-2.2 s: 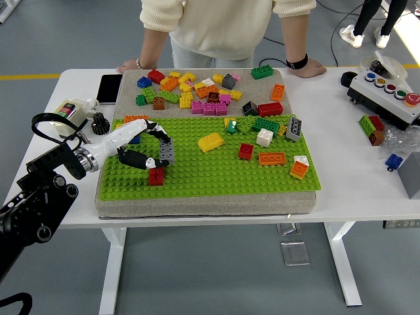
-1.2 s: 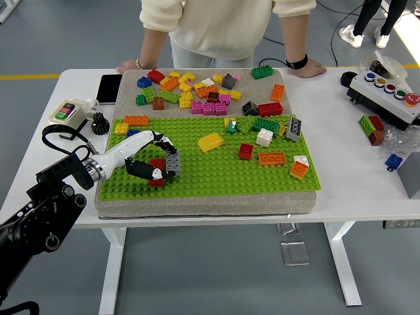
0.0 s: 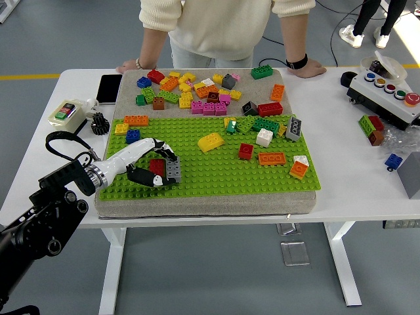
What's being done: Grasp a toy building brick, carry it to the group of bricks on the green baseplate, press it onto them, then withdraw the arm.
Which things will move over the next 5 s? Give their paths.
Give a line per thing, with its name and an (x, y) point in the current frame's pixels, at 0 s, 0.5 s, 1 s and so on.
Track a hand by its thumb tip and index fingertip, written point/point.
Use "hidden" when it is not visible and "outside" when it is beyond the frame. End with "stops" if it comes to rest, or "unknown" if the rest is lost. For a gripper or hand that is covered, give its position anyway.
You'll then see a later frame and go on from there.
white and black robot hand: (175, 180)/(176, 160) (175, 180)/(175, 159) (174, 179)/(175, 159) (174, 180)/(174, 159) (173, 181)/(174, 160) (173, 182)/(174, 161) (173, 182)/(173, 160) (173, 181)/(174, 159) (174, 178)/(174, 155) (175, 174)/(175, 150) (177, 169)/(177, 142)

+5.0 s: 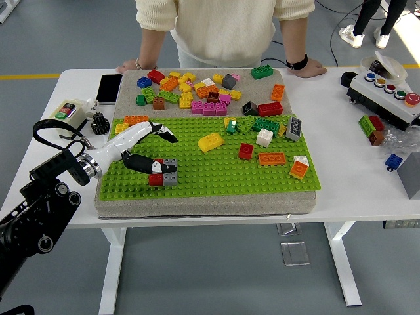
white and black robot hand: (177, 169)/(177, 142) (178, 187)/(180, 154) (175, 194)/(173, 171) (177, 208)/(174, 188) (178, 206)/(175, 186) (178, 193)/(175, 165) (172, 187)/(177, 134) (172, 186)/(179, 131) (171, 185)/(178, 131) (171, 184)/(175, 131) (169, 183)/(173, 129)

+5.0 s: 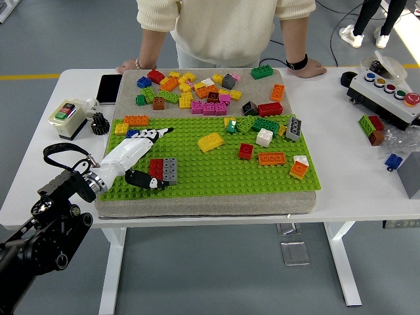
white and black robot hand: (169, 183)/(173, 129) (167, 183)/(172, 129) (167, 184)/(171, 130) (169, 183)/(175, 130) (171, 182)/(172, 141) (175, 182)/(171, 160) (177, 184)/(172, 166) (178, 185)/(172, 168) (178, 186)/(172, 170) (177, 188)/(171, 171) (177, 184)/(171, 168)

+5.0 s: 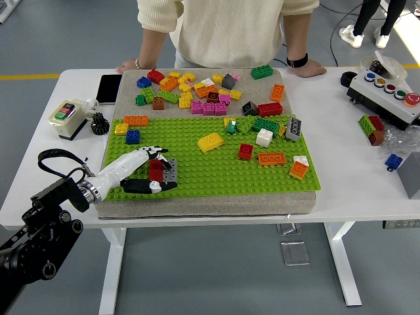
yellow curved toy brick: (211, 142) (211, 142) (192, 138) (179, 144) (179, 144) (179, 144) (179, 144) (179, 144) (178, 144) (173, 149) (172, 149)
white and black robot hand: (177, 184)/(171, 168) (179, 165)/(175, 147) (173, 147)/(168, 116) (167, 152)/(163, 114) (159, 150)/(155, 113) (163, 154)/(159, 116) (160, 136)/(157, 116) (159, 123)/(162, 119) (169, 146)/(165, 118) (173, 155)/(167, 129) (173, 157)/(168, 132)
human hand on the left: (125, 64)/(117, 70) (125, 64)/(117, 70) (125, 64)/(117, 70) (125, 64)/(117, 70) (125, 64)/(117, 70) (125, 64)/(117, 70) (130, 60)/(124, 62) (128, 62)/(123, 64) stops
human hand on the right: (326, 70)/(316, 71) (228, 100)/(243, 110) (196, 129)/(198, 142) (177, 131)/(173, 152) (250, 86)/(261, 96) (297, 63)/(322, 68) (297, 64)/(322, 68) (227, 91)/(236, 106) (186, 136)/(184, 150) (179, 140)/(178, 156) (215, 114)/(223, 126)

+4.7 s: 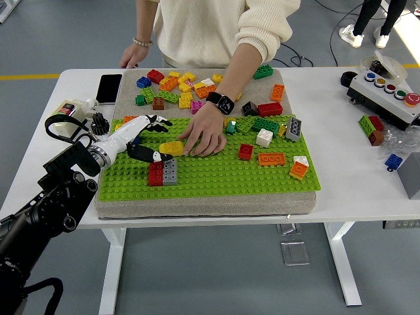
small green toy brick: (231, 127) (237, 118) (238, 117) (238, 117) stops
white and black robot hand: (173, 157)/(168, 131) (173, 157)/(167, 132) (174, 156)/(169, 131) (174, 155)/(172, 134) (175, 155)/(175, 138) stops
human hand on the left: (129, 68)/(121, 67) (130, 67)/(123, 67) (132, 67)/(127, 65) (132, 63)/(133, 67) (131, 57)/(134, 66) (129, 53)/(133, 64) (129, 54)/(134, 65) (123, 64)/(117, 74) (124, 96)/(110, 112) (123, 105)/(110, 123) (123, 107)/(111, 124)
human hand on the right: (179, 138)/(184, 154) (239, 97)/(249, 107) (308, 66)/(325, 69) (334, 65)/(329, 67) (337, 67)/(326, 68) (337, 67)/(326, 68) (337, 67)/(326, 68) (320, 69)/(321, 78) (290, 94)/(304, 115) (283, 100)/(301, 125) (283, 102)/(301, 127)

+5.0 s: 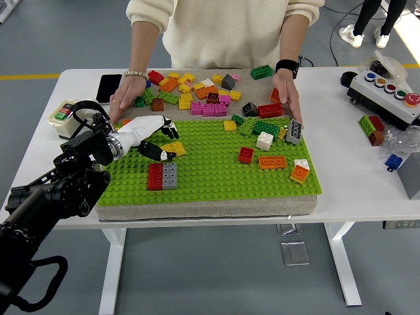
yellow curved toy brick: (173, 150) (171, 152) (171, 152) (171, 152) (172, 147) (173, 140) (168, 146) (161, 162) (161, 166) (161, 169) (162, 171)
white and black robot hand: (176, 154)/(178, 138) (176, 156)/(179, 141) (173, 158)/(177, 143) (173, 158)/(178, 144) (174, 152)/(178, 141) (175, 146)/(178, 134) (170, 153)/(175, 140) (163, 169)/(168, 156) (163, 173)/(167, 160) (162, 177)/(167, 164) (164, 178)/(169, 166)
human hand on the left: (123, 107)/(111, 124) (121, 106)/(110, 125) (121, 106)/(110, 125) (120, 105)/(109, 125) (117, 107)/(106, 118) (115, 60)/(110, 68) (148, 67)/(144, 66) (154, 69)/(145, 67) (153, 69)/(145, 67) (151, 69)/(143, 67) (139, 67)/(142, 69)
human hand on the right: (283, 102)/(301, 127) (285, 103)/(302, 128) (285, 102)/(302, 128) (288, 101)/(301, 125) (301, 98)/(306, 106) (306, 71)/(313, 74) (328, 65)/(316, 68) stops

